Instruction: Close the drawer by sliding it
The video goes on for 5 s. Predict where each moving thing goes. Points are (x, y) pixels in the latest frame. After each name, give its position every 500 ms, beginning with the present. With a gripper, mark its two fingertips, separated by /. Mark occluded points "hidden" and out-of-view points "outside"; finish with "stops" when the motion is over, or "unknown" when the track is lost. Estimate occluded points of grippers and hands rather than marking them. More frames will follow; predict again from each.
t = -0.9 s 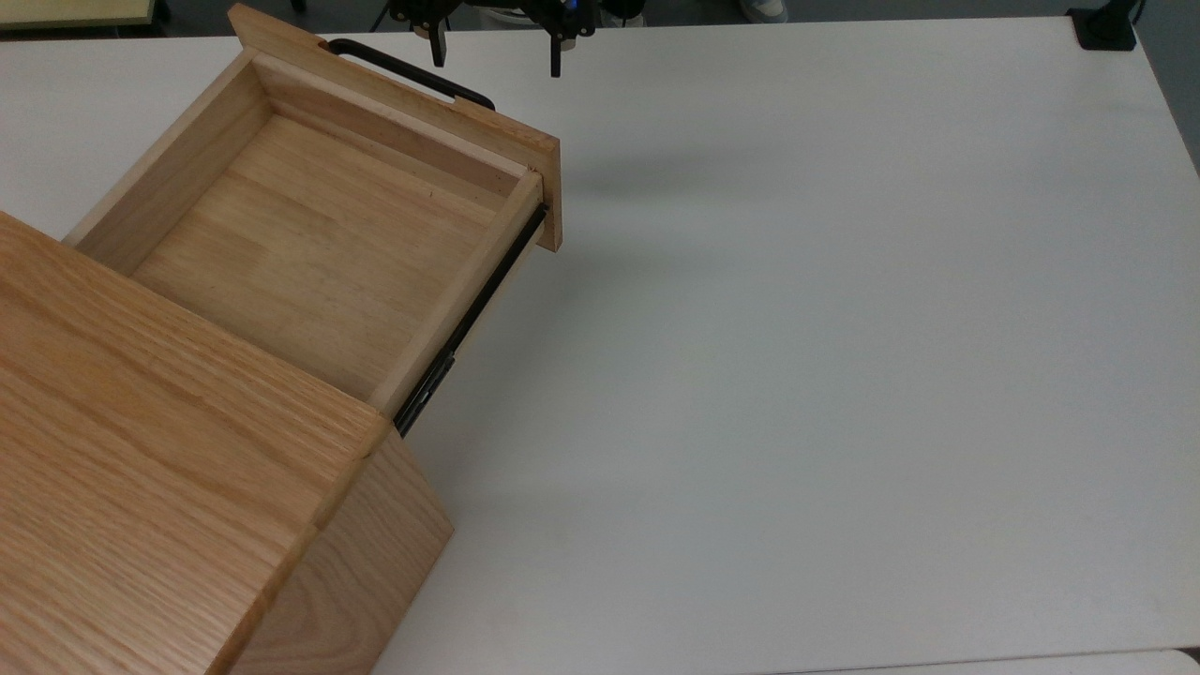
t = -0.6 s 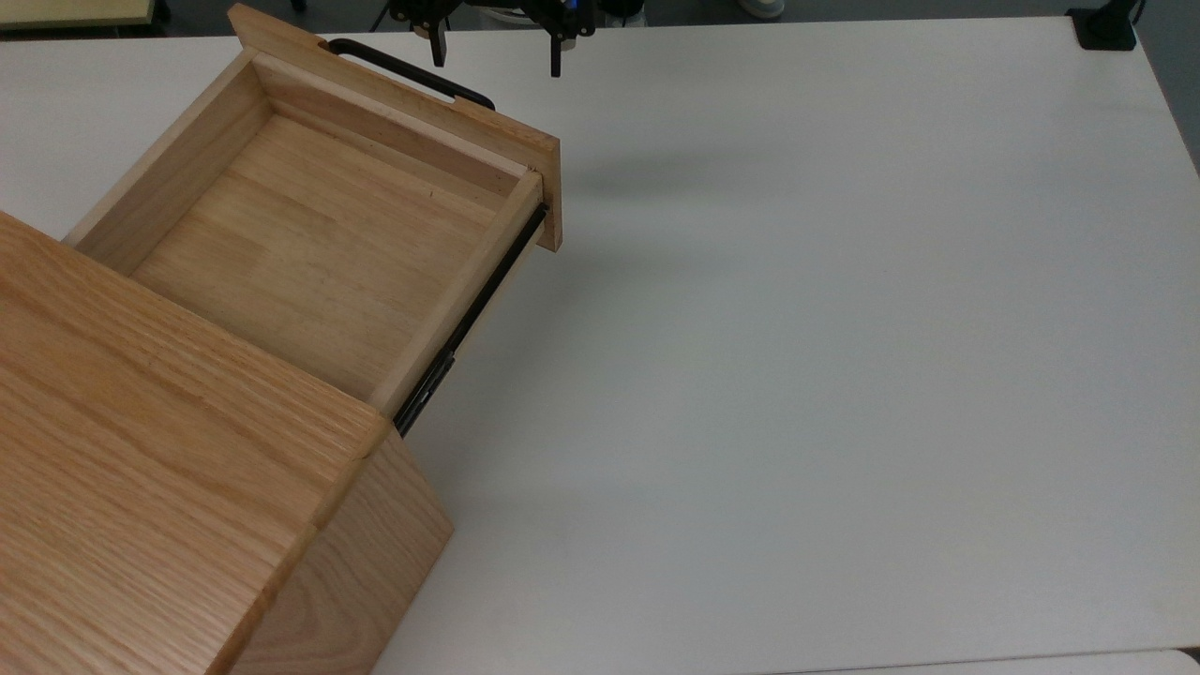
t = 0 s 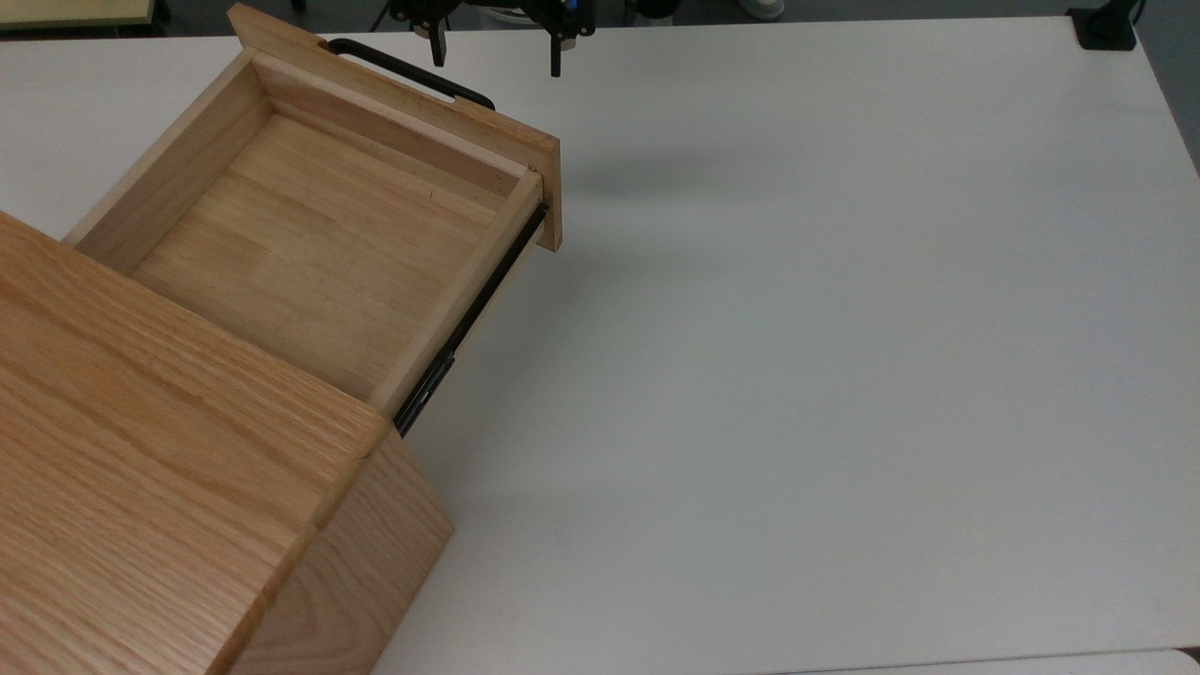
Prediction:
wooden drawer with black handle: (319, 229) (319, 229) (319, 229) (319, 229) (294, 254) (222, 340) (132, 445) (99, 479) stops
black robot gripper: (439, 64)/(555, 75) (439, 58)/(555, 62) outside (459, 60)/(469, 64) (409, 94)/(420, 98) (322, 187)/(334, 191) (222, 283)/(232, 287) (191, 289)/(201, 293) (304, 120)/(314, 124) outside (497, 28)/(504, 28)

